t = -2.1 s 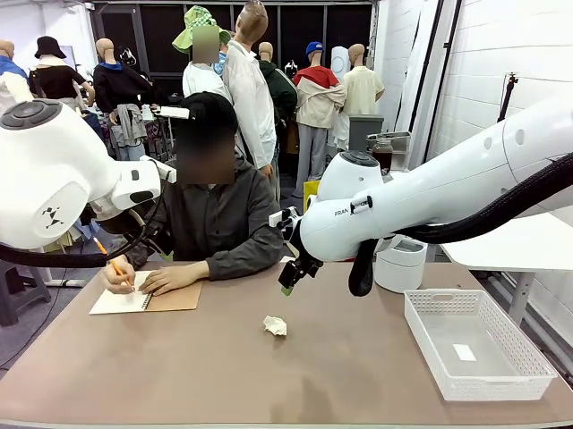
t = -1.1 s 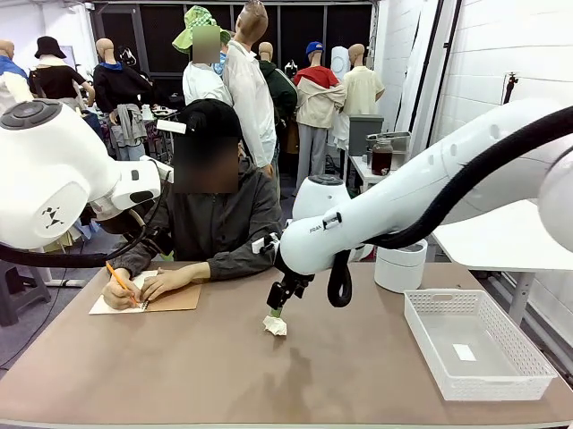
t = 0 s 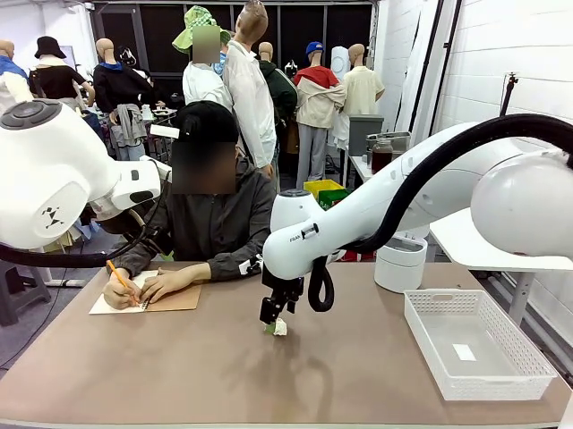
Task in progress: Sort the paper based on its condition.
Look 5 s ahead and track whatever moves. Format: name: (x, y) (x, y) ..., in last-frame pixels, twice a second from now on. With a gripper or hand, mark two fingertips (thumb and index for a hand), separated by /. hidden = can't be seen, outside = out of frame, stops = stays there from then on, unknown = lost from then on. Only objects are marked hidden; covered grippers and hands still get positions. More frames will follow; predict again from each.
crumpled white paper ball: (275, 326) (275, 326) (275, 326) (276, 327) (277, 324) (280, 305) (325, 253) (358, 233) (360, 231) (378, 219) (389, 223)
orange pencil: (124, 282) (122, 283) (119, 284) (116, 286) stops
hand on the left: (139, 297)/(133, 295) (137, 298)/(131, 296) (134, 298)/(128, 296) (132, 298)/(126, 297) (132, 298)/(126, 297) (132, 298)/(126, 297) (129, 298)/(124, 297) (130, 298)/(124, 297) (129, 298)/(124, 296) stops
robot's right gripper: (290, 314)/(269, 332) (287, 319)/(270, 333) (284, 323)/(269, 335) (283, 325)/(272, 334) (277, 331)/(276, 332) (281, 310)/(280, 311) (330, 251)/(329, 252) (360, 236)/(359, 237) (359, 236)/(358, 236) (380, 221)/(379, 222) (392, 227)/(391, 227)

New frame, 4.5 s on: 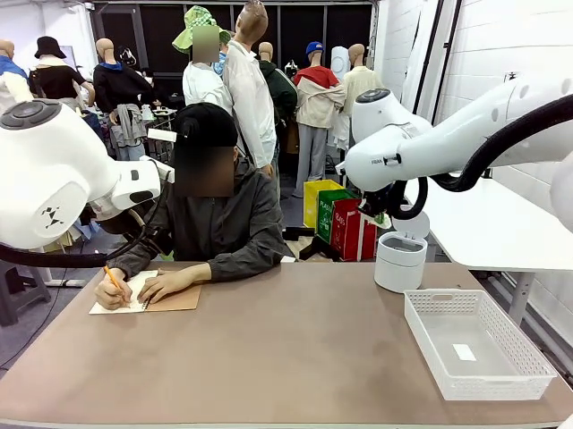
crumpled white paper ball: (378, 219) (389, 223) (395, 225) (396, 227) (397, 228) (398, 230) (399, 232) hidden hidden hidden hidden
robot's right gripper: (380, 221)/(379, 222) (392, 227)/(391, 227) (398, 226)/(397, 226) (399, 228)/(398, 229) (399, 230)/(399, 230) (401, 232)/(400, 233) (406, 229)/(399, 235) (410, 222)/(392, 237) (408, 220)/(387, 237) stops

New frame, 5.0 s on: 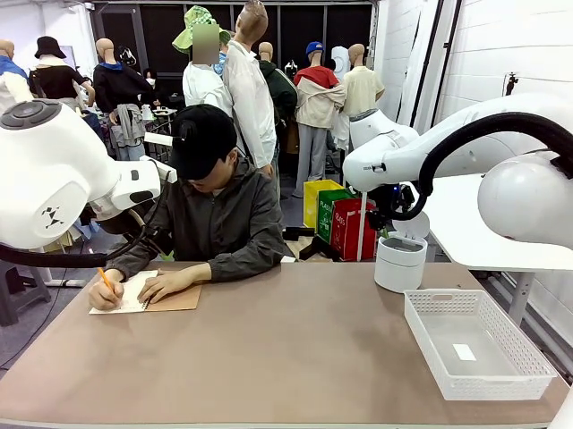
orange pencil: (107, 282) (106, 282) (105, 282) (103, 276) (98, 278) stops
hand on the left: (120, 295)/(116, 301) (119, 295)/(115, 301) (117, 295)/(114, 301) (117, 295)/(114, 301) (113, 293)/(110, 300) (109, 292)/(107, 300) stops
robot's right gripper: (408, 220)/(386, 237) (407, 220)/(385, 237) (376, 220)/(353, 234) (369, 226)/(349, 243) (373, 232)/(360, 250) (376, 236)/(367, 252) (365, 230)/(358, 246) (355, 226)/(350, 244) stops

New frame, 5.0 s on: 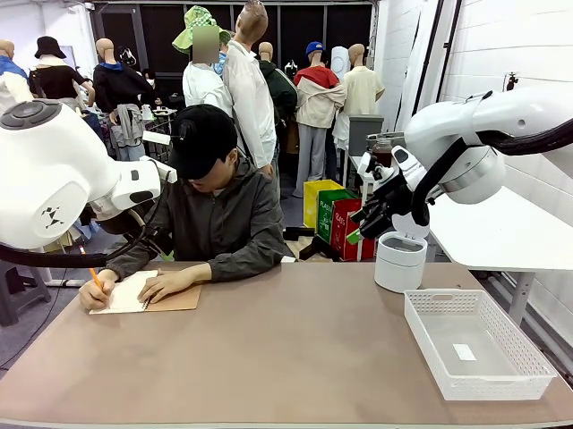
orange pencil: (95, 277) (93, 277) (92, 277) (91, 276) (90, 275) (90, 275) (86, 276) (86, 276) (86, 276) (86, 276) (109, 278)
hand on the left: (107, 292)/(106, 300) (106, 293)/(103, 300) (105, 293)/(101, 300) (103, 293)/(99, 300) (102, 292)/(98, 299) (101, 292)/(97, 299) (98, 292)/(94, 299) (98, 292)/(95, 300) (98, 293)/(94, 300) (97, 294)/(93, 301) (104, 282)/(93, 287)

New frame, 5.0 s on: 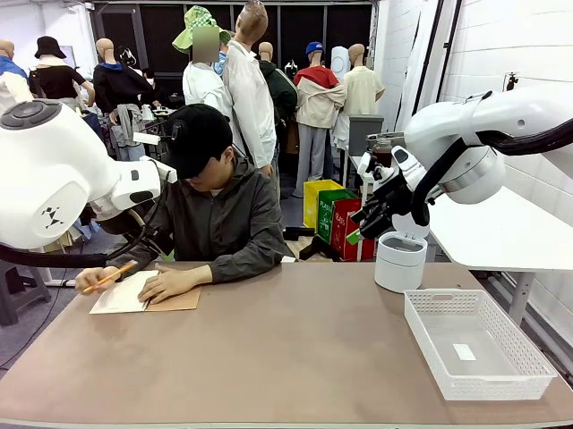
orange pencil: (109, 278) (150, 278) (190, 282) (214, 290) stops
white notebook page: (125, 292) (125, 292) (125, 292) (126, 291) (126, 289) (129, 286) (141, 274) (156, 259) (162, 251) (169, 243) (170, 242)
hand on the left: (104, 282)/(93, 287) (120, 282)/(105, 284) (133, 289)/(121, 292) (140, 299)/(134, 306) (139, 298)/(132, 305) (141, 293)/(136, 303) (156, 274)/(157, 283) (170, 252)/(178, 260) (169, 243)/(177, 248) (167, 234)/(176, 236) (173, 231)/(182, 230)
hand on the right: (157, 265)/(139, 297) (166, 268)/(162, 287) (187, 276)/(193, 283) (208, 284)/(219, 286) (186, 286)/(192, 293) (159, 288)/(148, 305) (159, 289)/(148, 306) (160, 289)/(148, 306) (160, 289)/(149, 306) (160, 289)/(149, 306) (183, 260)/(165, 274)

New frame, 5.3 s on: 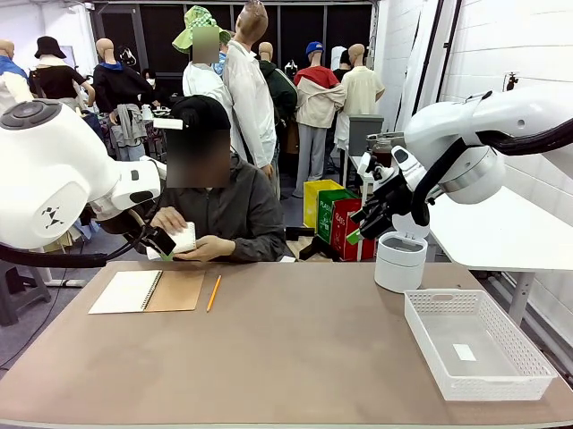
white notebook page: (171, 241) (186, 246) (190, 243) (189, 239) (189, 236) (188, 232) (202, 244) (217, 255) (267, 300) (291, 324) (294, 327)
hand on the left: (176, 229)/(186, 226) (183, 235)/(189, 246) (186, 231)/(186, 246) (184, 225)/(187, 241) (182, 218)/(189, 236) (179, 212)/(192, 231) (178, 225)/(185, 241) (177, 239)/(179, 252) (178, 247)/(177, 261) stops
hand on the right: (196, 242)/(175, 256) (189, 240)/(184, 250) (186, 234)/(179, 246) (189, 229)/(177, 242) (193, 223)/(176, 239) (197, 217)/(176, 236) (204, 232)/(190, 247) (211, 247)/(205, 258) (241, 273)/(252, 279) (232, 282)/(245, 288) (217, 282)/(225, 289)

